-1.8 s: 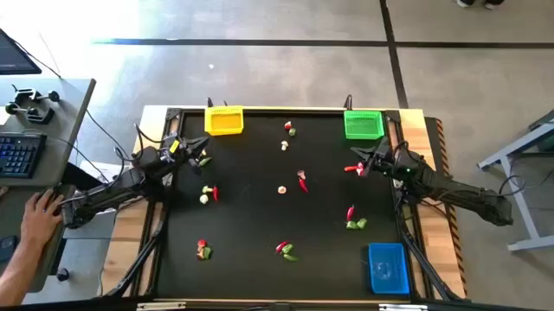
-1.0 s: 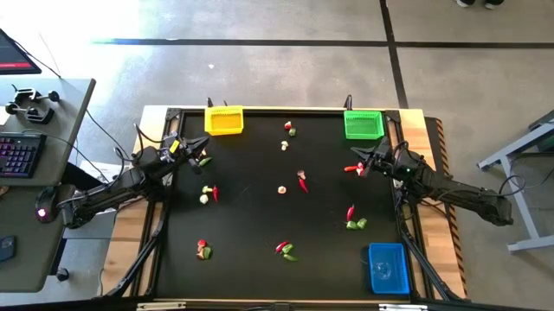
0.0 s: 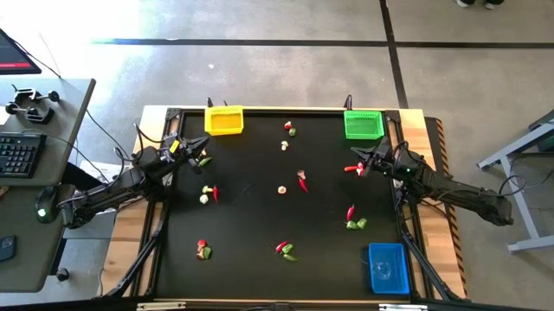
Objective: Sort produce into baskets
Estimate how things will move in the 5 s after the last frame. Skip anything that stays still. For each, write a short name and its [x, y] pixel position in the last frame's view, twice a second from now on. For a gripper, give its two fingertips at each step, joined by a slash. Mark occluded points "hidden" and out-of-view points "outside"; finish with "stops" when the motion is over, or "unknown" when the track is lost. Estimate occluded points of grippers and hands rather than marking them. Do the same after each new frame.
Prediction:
left gripper: [209, 136]/[210, 138] [209, 136]/[210, 138] [209, 136]/[210, 138] [211, 142]/[212, 144] [213, 147]/[213, 149] [214, 146]/[214, 149] [217, 144]/[218, 147] [223, 141]/[224, 144] [236, 141]/[236, 144] [251, 142]/[251, 144] [262, 150]/[262, 153]

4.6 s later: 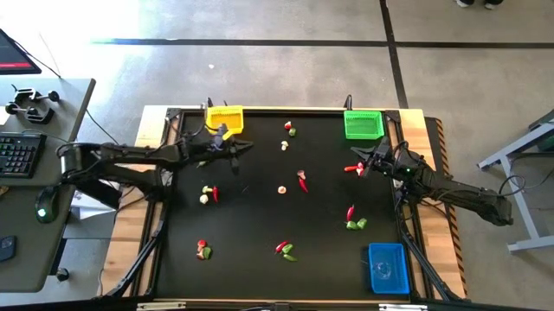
small beige mushroom: [281, 190] [281, 190] [281, 190] [281, 190] [281, 190] [281, 190] [282, 189] [284, 184] [273, 156] [255, 138] [252, 134]
left gripper: [254, 142]/[254, 144] [264, 152]/[264, 155] [274, 163]/[274, 166] [282, 172]/[281, 175] [284, 181]/[282, 187] [283, 184]/[281, 191] [282, 185]/[281, 191] [284, 180]/[283, 185] [274, 154]/[273, 158] [254, 135]/[256, 140] [251, 132]/[253, 137]

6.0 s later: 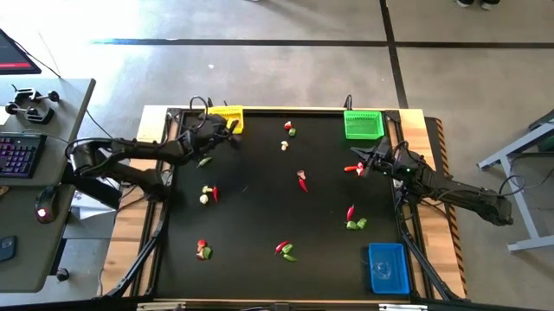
left gripper: [233, 128]/[235, 131] [228, 122]/[231, 126] [228, 120]/[231, 124] [235, 122]/[238, 127] [244, 126]/[246, 130] [255, 136]/[255, 140] [263, 152]/[263, 157] [267, 163]/[267, 168] [274, 168]/[274, 174] [276, 168]/[275, 173] [275, 161]/[275, 166]
right gripper: [351, 149]/[351, 148] [351, 149]/[351, 148] [351, 149]/[351, 148] [351, 149]/[351, 148] [351, 149]/[351, 148] [351, 149]/[351, 148] [349, 151]/[350, 149] [349, 151]/[350, 149] [351, 148]/[351, 145] [347, 156]/[349, 152] [343, 162]/[347, 156]

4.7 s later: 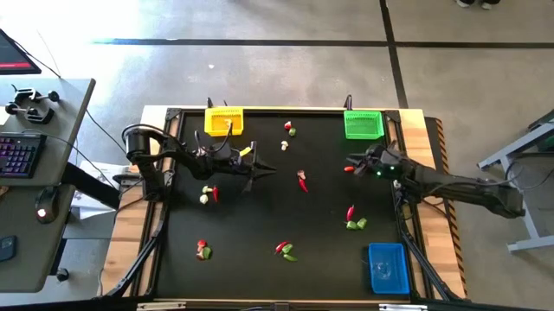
orange-red chili pepper: [351, 168] [351, 168] hidden hidden [376, 239] [326, 263] [297, 263] [296, 262] [296, 262] [296, 262] [310, 238]
left gripper: [277, 168]/[276, 173] [274, 156]/[274, 161] [269, 151]/[268, 155] [269, 153]/[268, 157] [269, 154]/[268, 158] [269, 154]/[268, 158] [270, 155]/[269, 159] [271, 160]/[269, 164] [271, 164]/[269, 168] stops
right gripper: [345, 159]/[348, 155] [341, 163]/[346, 156] [341, 168]/[345, 155] [339, 170]/[342, 158] [336, 174]/[338, 162] [330, 182]/[333, 170] [321, 215]/[320, 203] [304, 241]/[302, 228] [301, 262]/[299, 251] [299, 266]/[298, 257] [312, 242]/[311, 234]

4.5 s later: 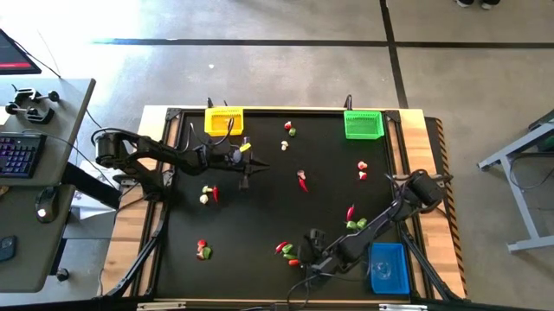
orange-red chili pepper: [296, 262] [310, 238] [325, 208] [347, 157] [365, 130] hidden hidden hidden hidden [358, 126] [358, 126]
left gripper: [271, 164]/[269, 168] [271, 165]/[269, 169] [271, 165]/[269, 169] [271, 165]/[269, 169] [271, 164]/[270, 169] [271, 170]/[270, 174] [272, 175]/[270, 180] stops
right gripper: [299, 266]/[298, 257] [312, 242]/[311, 234] [325, 212]/[326, 206] [347, 161]/[350, 155] [364, 133]/[367, 127] [359, 131]/[365, 125] [354, 129]/[363, 124] [349, 123]/[358, 115] [342, 144]/[351, 135] [328, 149]/[338, 139] [319, 173]/[331, 169]

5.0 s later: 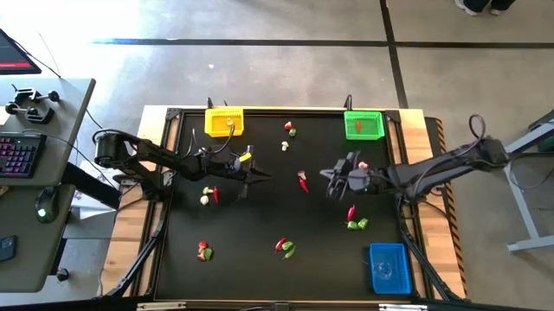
red chili pepper: [303, 185] [303, 185] [303, 185] [307, 178] [313, 166] hidden hidden hidden hidden [363, 126] [363, 126]
right gripper: [319, 173]/[331, 169] [311, 180]/[322, 174] [304, 187]/[313, 179] [305, 183]/[312, 175] [311, 171]/[317, 165] [324, 158]/[329, 153] [339, 145]/[346, 139] [354, 131]/[362, 125] [351, 128]/[360, 120] [341, 137]/[350, 128] [329, 152]/[342, 143]

